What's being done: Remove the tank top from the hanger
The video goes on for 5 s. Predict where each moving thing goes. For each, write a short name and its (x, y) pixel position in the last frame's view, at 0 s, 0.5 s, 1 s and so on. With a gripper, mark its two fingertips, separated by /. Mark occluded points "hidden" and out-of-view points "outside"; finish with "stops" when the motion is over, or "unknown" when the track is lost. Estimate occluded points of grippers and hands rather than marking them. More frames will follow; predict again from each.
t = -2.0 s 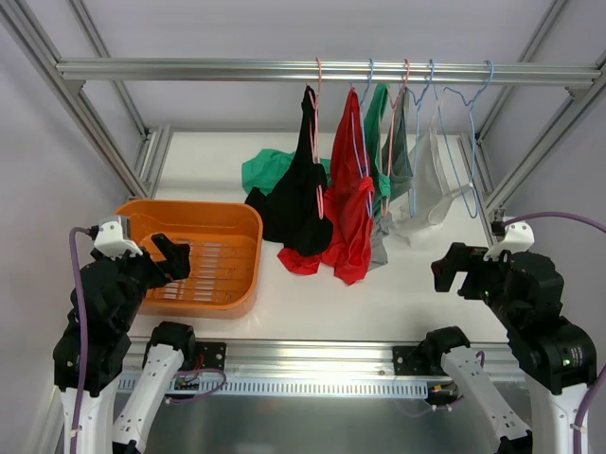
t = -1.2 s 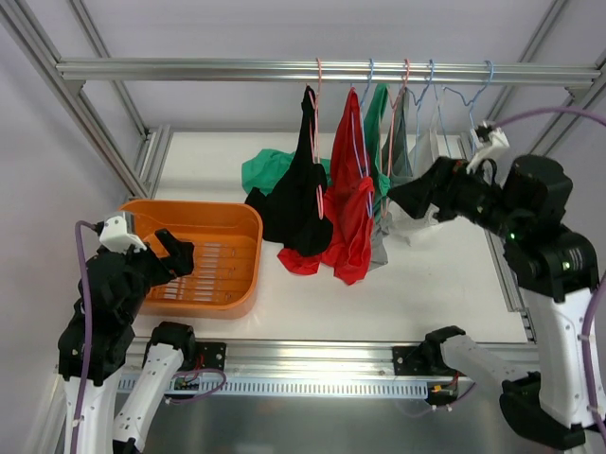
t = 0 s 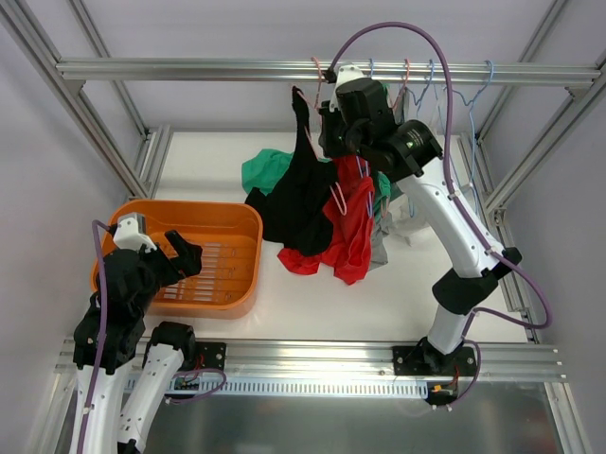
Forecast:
black tank top: (297, 198) (299, 192) (316, 215) (349, 255) (363, 276) (360, 277) (359, 276) (358, 275) (358, 270) (353, 276) (343, 301)
pink wire hanger: (321, 135) (327, 126) (352, 177) (410, 245) (444, 276) (435, 272) (433, 268) (431, 268) (433, 278) (435, 266) (410, 198)
robot's left gripper: (165, 256)/(199, 246) (165, 255)/(199, 246) (192, 233)/(223, 233) (295, 198)/(319, 226) (346, 185)/(373, 211) (351, 191)/(377, 219) (365, 198)/(384, 220) (376, 211)/(378, 212) (328, 190)/(329, 190) (338, 210)/(339, 210) (333, 316)/(333, 316)
robot's right gripper: (322, 140)/(322, 140) (327, 129)/(328, 129) (358, 187)/(359, 186) (419, 254)/(420, 254) (467, 296)/(467, 296) (452, 286)/(453, 285) (451, 283)/(452, 283) (449, 281)/(449, 281) (446, 296)/(446, 295) (465, 309)/(465, 308) (428, 241)/(428, 241)

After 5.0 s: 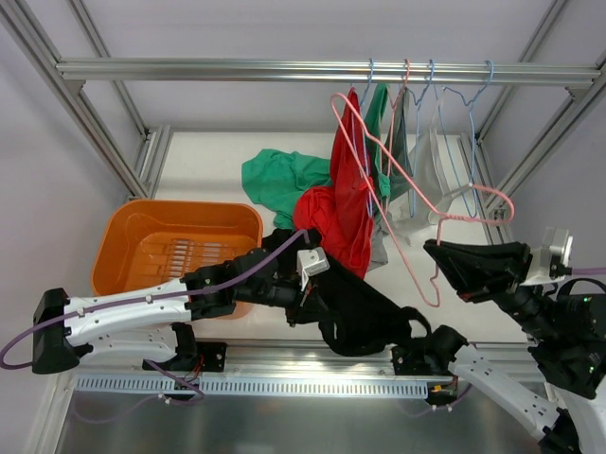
black tank top: (343, 301) (341, 305) (341, 305) (341, 305) (341, 305) (341, 305) (341, 305) (342, 308) (326, 296) (297, 249) (238, 206)
pink wire hanger: (412, 199) (385, 194) (356, 182) (337, 139) (326, 132) (315, 135) (315, 135) (313, 135) (311, 135) (313, 135) (300, 129)
robot's left gripper: (333, 315)/(333, 316) (279, 278)/(309, 292) (275, 264)/(304, 282) (262, 266)/(290, 284) (275, 268)/(303, 288) (301, 266)/(328, 288) (335, 291)/(360, 314) (349, 310)/(350, 311) (332, 276)/(333, 277) (284, 209)/(286, 209) (199, 173)/(201, 173)
robot's right gripper: (428, 241)/(428, 241) (396, 215)/(397, 215) (361, 192)/(362, 192) (331, 138)/(332, 138) (323, 137)/(323, 137) (327, 157)/(364, 151) (409, 220)/(444, 205) (425, 253)/(455, 231) (423, 254)/(454, 232) (418, 248)/(450, 226) (415, 244)/(447, 223)

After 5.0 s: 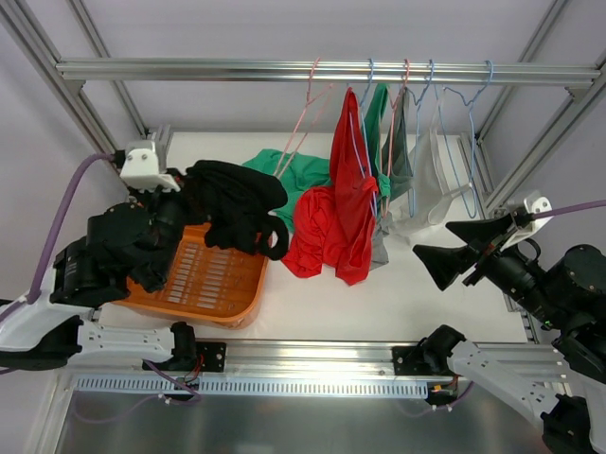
black tank top: (237, 205) (222, 245) (223, 264) stops
pink wire hanger: (300, 129) (310, 135) (311, 135) (314, 135) (314, 135) (310, 135) (315, 135) (310, 135) stops
red tank top: (338, 214) (338, 214) (338, 214) (338, 214) (338, 212) (340, 203) (350, 222) (363, 251) (368, 262) (370, 263) (378, 269)
blue wire hanger: (363, 138) (363, 138) (363, 138) (363, 138) (363, 136) (371, 127) (390, 173) (420, 230) (430, 246) (432, 253) (451, 281)
robot's left gripper: (199, 173)/(201, 173) (201, 214)/(205, 214) (202, 225)/(242, 228) (217, 217)/(255, 229) (228, 216)/(264, 232) (255, 179)/(291, 200) (301, 152)/(334, 182) (360, 167)/(385, 195) (375, 172)/(385, 185) (375, 170)/(375, 170) (357, 153)/(358, 153)
robot's right gripper: (415, 244)/(447, 223) (379, 220)/(412, 202) (368, 162)/(403, 152) (363, 148)/(374, 145) (362, 144)/(362, 144) (372, 133)/(372, 133) (392, 188)/(392, 188) (436, 266)/(436, 266) (445, 280)/(445, 280) (443, 286)/(443, 286) (470, 332)/(470, 332)

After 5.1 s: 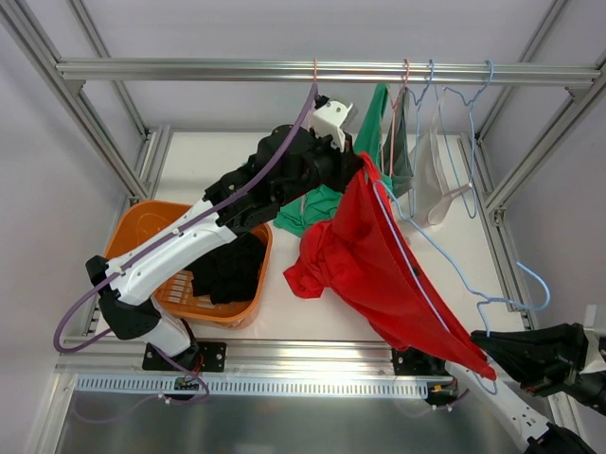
red tank top: (379, 270) (363, 298) (353, 308) (349, 308) (348, 308) (348, 308) (348, 308) (349, 309) (351, 313) (307, 289) (259, 236)
blue wire hanger: (454, 286) (447, 216) (420, 174) (384, 187) (350, 148) (333, 135) stops
robot's left gripper: (364, 160)/(364, 161) (366, 336)/(366, 337) (332, 278)/(354, 309) (310, 262)/(325, 300) (310, 254)/(330, 290) (314, 259)/(334, 295) (330, 273)/(353, 303) (336, 298)/(358, 324) (360, 318)/(361, 319) (302, 276)/(305, 277) (240, 204)/(244, 204)
robot's right gripper: (474, 332)/(474, 332) (439, 258)/(439, 258) (431, 223)/(431, 223) (387, 207)/(387, 207) (340, 137)/(340, 137) (327, 143)/(334, 142) (376, 177)/(412, 164) (412, 247)/(442, 223) (412, 266)/(438, 238) (415, 269)/(441, 240) (411, 262)/(438, 233)

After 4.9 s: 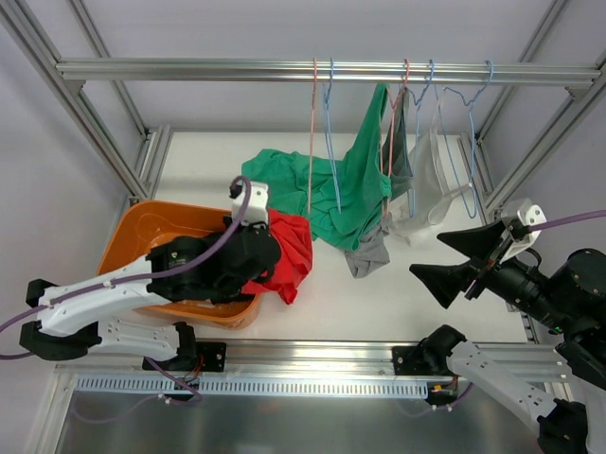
red tank top: (276, 254) (209, 180) (179, 205) (168, 198) (170, 231) (199, 264) (196, 267) stops
green tank top: (327, 184) (327, 184) (327, 184) (327, 184) (327, 184) (327, 184) (327, 184) (327, 184) (329, 184) (330, 183) (337, 195)
pink wire hanger: (391, 136) (391, 136) (391, 136) (391, 136) (391, 136) (391, 136) (391, 136) (391, 136) (391, 136) (395, 130) (404, 164)
robot's left gripper: (262, 229)/(265, 230) (181, 160)/(185, 160) (158, 191)/(161, 190) (131, 164)/(134, 164) (157, 186)/(161, 186) (179, 231)/(217, 225) (197, 224)/(234, 229) (220, 239)/(254, 247) (222, 237)/(254, 247) (221, 237)/(254, 247) (241, 221)/(267, 240)
robot's right gripper: (411, 264)/(438, 234) (411, 259)/(438, 230) (394, 246)/(422, 219) (388, 240)/(417, 213) (384, 235)/(414, 211) (398, 187)/(439, 173) (402, 161)/(435, 156) (393, 147)/(410, 144) (389, 139)/(391, 139) (394, 132)/(394, 132) (407, 173)/(408, 173)

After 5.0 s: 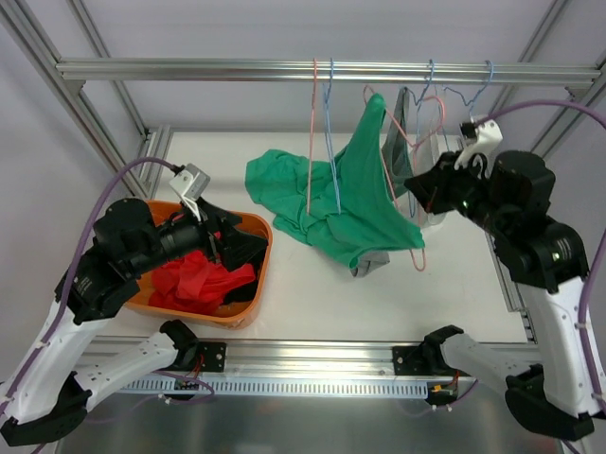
green tank top: (338, 196) (369, 263) (378, 280) (377, 282) (375, 289) (355, 281) stops
pink wire hanger: (405, 167) (445, 252) (459, 273) (452, 274) (468, 292) (447, 187) (421, 204) (382, 145) (362, 135) (346, 136) (343, 136)
robot's left gripper: (243, 218)/(268, 239) (356, 179)/(378, 213) (402, 191)/(409, 203) (379, 179)/(380, 179) (374, 201)/(374, 201) (364, 314)/(365, 314) (334, 277)/(347, 311) (315, 279)/(319, 320) (318, 277)/(327, 315) (324, 276)/(339, 310) (334, 280)/(356, 305)
robot's right gripper: (408, 180)/(408, 180) (455, 278)/(455, 278) (466, 299)/(466, 299) (451, 296)/(451, 296) (477, 327)/(477, 327) (438, 224)/(438, 224) (426, 231)/(426, 231) (383, 150)/(383, 150) (352, 128)/(352, 128) (336, 143)/(370, 139) (420, 205)/(457, 191)

